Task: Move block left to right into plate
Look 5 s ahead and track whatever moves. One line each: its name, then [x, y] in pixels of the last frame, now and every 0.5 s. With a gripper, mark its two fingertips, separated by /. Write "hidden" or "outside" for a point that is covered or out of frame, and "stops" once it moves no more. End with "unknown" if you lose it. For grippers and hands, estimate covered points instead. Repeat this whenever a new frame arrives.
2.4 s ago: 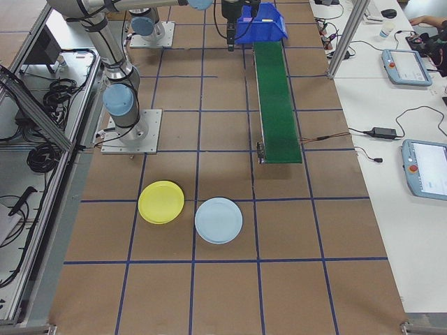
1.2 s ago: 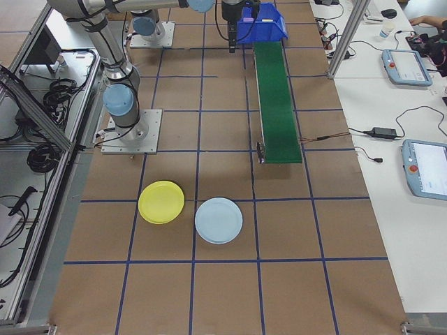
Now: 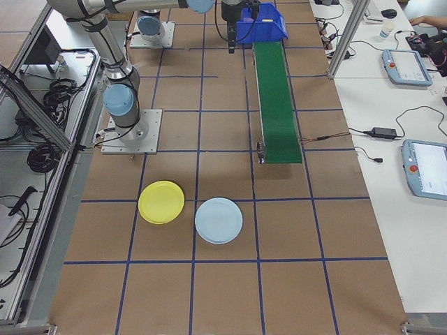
purple block: hidden hidden hidden hidden [258, 2] [261, 14] [266, 36] [268, 47] [270, 52] [271, 58] [272, 63]
robot's left gripper: [252, 5]/[251, 13] [251, 15]/[249, 23] [251, 22]/[249, 27] [252, 22]/[252, 25] outside/[258, 2] [264, 10]/[264, 12] [269, 34]/[270, 40] [271, 34]/[271, 42] [275, 11]/[275, 20] [274, 5]/[272, 14] [272, 12]/[270, 21]

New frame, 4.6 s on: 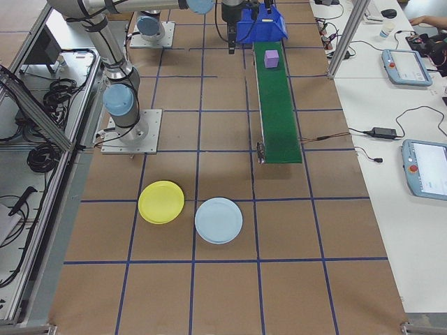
purple block: [271, 59] [272, 63] [273, 68] [274, 73] [275, 78] [275, 82] [276, 87] [277, 91] [277, 95] [277, 100] [278, 105]
yellow block: [267, 24] [267, 24] [267, 24] hidden hidden hidden hidden [268, 22] [271, 16] [274, 6] [274, 21]
robot's left gripper: [273, 6]/[272, 15] [272, 12]/[270, 21] [271, 16]/[269, 24] [270, 18]/[269, 26] [270, 18]/[269, 26] [269, 20]/[268, 27] [269, 23]/[268, 28] [269, 23]/[268, 27] [274, 8]/[273, 13] [276, 1]/[275, 5] [273, 23]/[273, 26]
robot's right gripper: [232, 40]/[232, 53] [235, 39]/[235, 54] [238, 41]/[237, 56] [242, 51]/[241, 67] [258, 79]/[259, 94] [268, 86]/[270, 101] [268, 92]/[271, 108] [270, 95]/[273, 110] [271, 99]/[274, 114] [278, 98]/[280, 115] [278, 98]/[280, 115]

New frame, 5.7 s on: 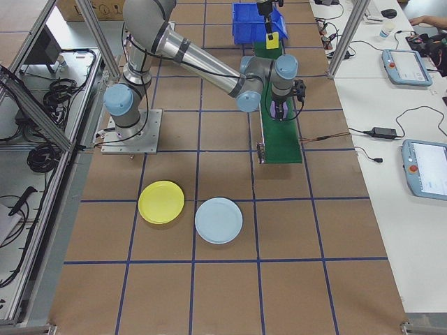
purple block: [279, 110] [263, 143] [246, 176] [231, 203] [219, 210] [207, 217] stops
yellow block: [272, 40] [273, 46] [273, 52] [273, 57] [274, 61] [275, 65] hidden hidden hidden [277, 84] [278, 88]
robot's left gripper: [272, 34]/[272, 40] [270, 21]/[270, 29] outside/[247, 3] outside stops
robot's right gripper: [276, 109]/[277, 113] [277, 121]/[277, 124] [262, 165]/[264, 170] [218, 195]/[223, 216] [205, 198]/[207, 221] [233, 157]/[234, 177] [263, 112]/[262, 131] [277, 86]/[274, 104] [279, 74]/[277, 92] [281, 66]/[277, 84] [279, 69]/[276, 87]

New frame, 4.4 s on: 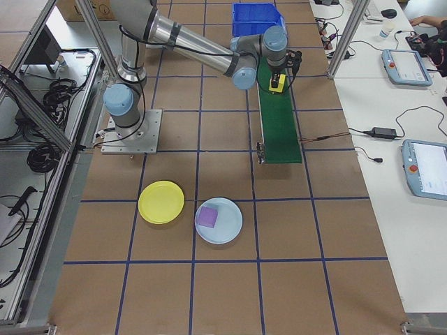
yellow block: [277, 83] [278, 87] [279, 91] [279, 95] [280, 99] [280, 103] [276, 110] [265, 120] [249, 135] [220, 154] [183, 173]
robot's right gripper: [281, 67]/[277, 85] [280, 68]/[276, 86] [279, 80]/[277, 93] [279, 91]/[278, 94] [280, 99]/[280, 100] [280, 101]/[280, 102] [278, 102]/[278, 102] [270, 113]/[270, 113] [239, 137]/[239, 137] [202, 163]/[202, 163] [180, 168]/[180, 168]

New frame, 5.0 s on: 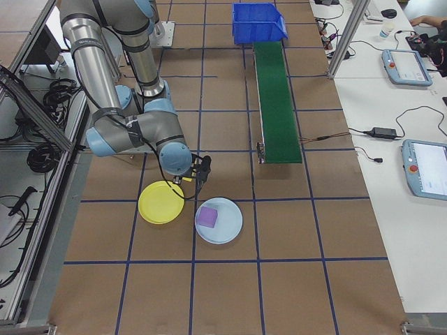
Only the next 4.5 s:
yellow block: [184, 172] [167, 184] [150, 195] [146, 200] stops
robot's right gripper: [180, 168]/[180, 168] [166, 175]/[166, 176] [162, 173]/[156, 196] [166, 169]/[159, 192] [187, 131]/[177, 152] [203, 83]/[192, 100] [209, 48]/[197, 61] [212, 29]/[201, 42] [229, 23]/[222, 39] [234, 26]/[232, 41]

